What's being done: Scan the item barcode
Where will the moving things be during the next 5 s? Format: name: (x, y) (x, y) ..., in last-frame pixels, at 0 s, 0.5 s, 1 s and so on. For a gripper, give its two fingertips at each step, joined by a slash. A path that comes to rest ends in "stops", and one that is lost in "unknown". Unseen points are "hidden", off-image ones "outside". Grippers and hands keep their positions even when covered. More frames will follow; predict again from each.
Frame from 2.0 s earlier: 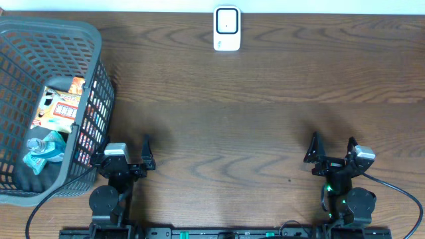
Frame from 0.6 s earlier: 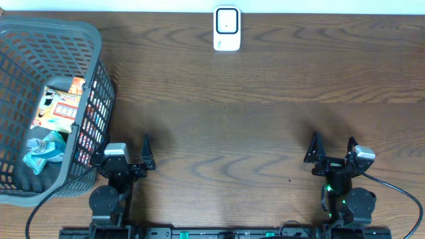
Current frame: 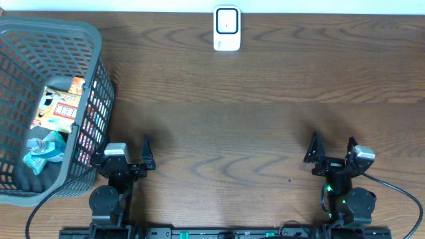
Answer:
robot's left gripper: (110, 137)/(145, 136) (110, 137)/(145, 136) (110, 137)/(145, 135) (109, 139)/(144, 137) (102, 143)/(139, 140) (102, 144)/(139, 141) (106, 144)/(142, 142) (111, 137)/(148, 140) (111, 116)/(150, 117) (110, 104)/(149, 104) (50, 110)/(79, 77)

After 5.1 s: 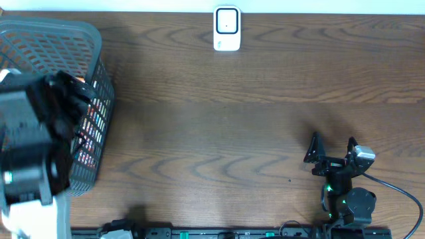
blue mouthwash bottle: hidden (48, 149) (48, 149) (48, 149) (48, 149) (48, 149) (48, 150) (48, 150) (41, 145) (27, 121) (47, 90)
robot's left gripper: (47, 117)/(72, 81) (20, 152)/(33, 109) (18, 149)/(29, 106) (25, 172)/(30, 133) (38, 168)/(43, 132) (44, 167)/(49, 132) (42, 160)/(46, 141) (42, 160)/(45, 144) (42, 161)/(44, 149) (6, 133)/(6, 118) (33, 98)/(31, 83)

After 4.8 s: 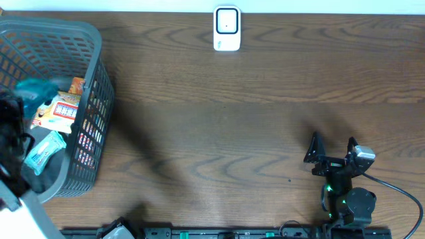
blue mouthwash bottle: (21, 98) (85, 78) (196, 90) (214, 108) (224, 118) stops
robot's left gripper: (10, 110)/(8, 94) (93, 84)/(95, 71) (192, 90)/(201, 81) (213, 106)/(224, 102) (216, 111)/(227, 109) (209, 113)/(237, 108) (191, 70)/(231, 65) (41, 69)/(76, 35) outside/(5, 91) (34, 133)/(47, 102) (57, 133)/(69, 111)

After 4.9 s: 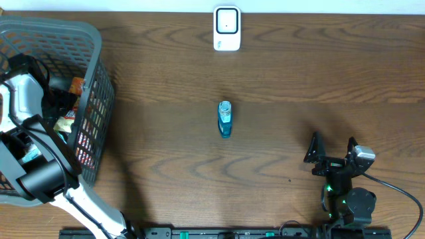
yellow snack bag: (58, 110) (58, 112) (52, 72) (108, 35) (207, 68) (265, 95) (265, 105) stops
red-orange snack packet: (84, 149) (82, 151) (81, 155) (80, 158) (80, 158) (80, 158) (80, 158) hidden (80, 158) stops
robot's left gripper: (53, 135)/(69, 110) (63, 122)/(64, 121) (5, 91)/(6, 89) (100, 25)/(101, 24) (250, 55)/(251, 55) (260, 95)/(263, 95) (262, 85)/(280, 88) (166, 50)/(194, 51) outside/(3, 90) (36, 155)/(36, 132) (46, 168)/(41, 143)

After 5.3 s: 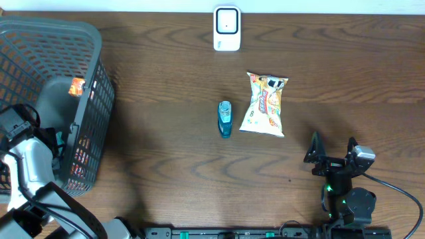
teal wipes packet: (44, 153) (44, 153) (31, 127) (37, 91) (167, 92) (239, 137) (250, 150) stops
robot's left gripper: (47, 168)/(43, 143) (48, 154)/(47, 152) (40, 129)/(40, 127) (36, 79)/(37, 77) (177, 102)/(179, 101) (239, 144)/(241, 144) (247, 151)/(257, 155) (240, 146)/(261, 155) (152, 100)/(185, 103) (13, 115)/(39, 82) (43, 140)/(50, 108)

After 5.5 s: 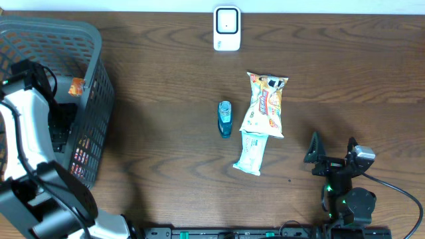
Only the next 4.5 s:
red-orange snack packet: (80, 158) (79, 157) (78, 157) hidden hidden (29, 84) (106, 92) (177, 105) hidden hidden
robot's left gripper: (66, 151)/(71, 125) (73, 152)/(78, 129) (77, 154)/(82, 132) (79, 151)/(80, 149) (16, 99)/(17, 97) (33, 81)/(33, 78) (113, 85)/(115, 84) (183, 96)/(185, 96) (202, 97)/(204, 97) (207, 95)/(209, 93)

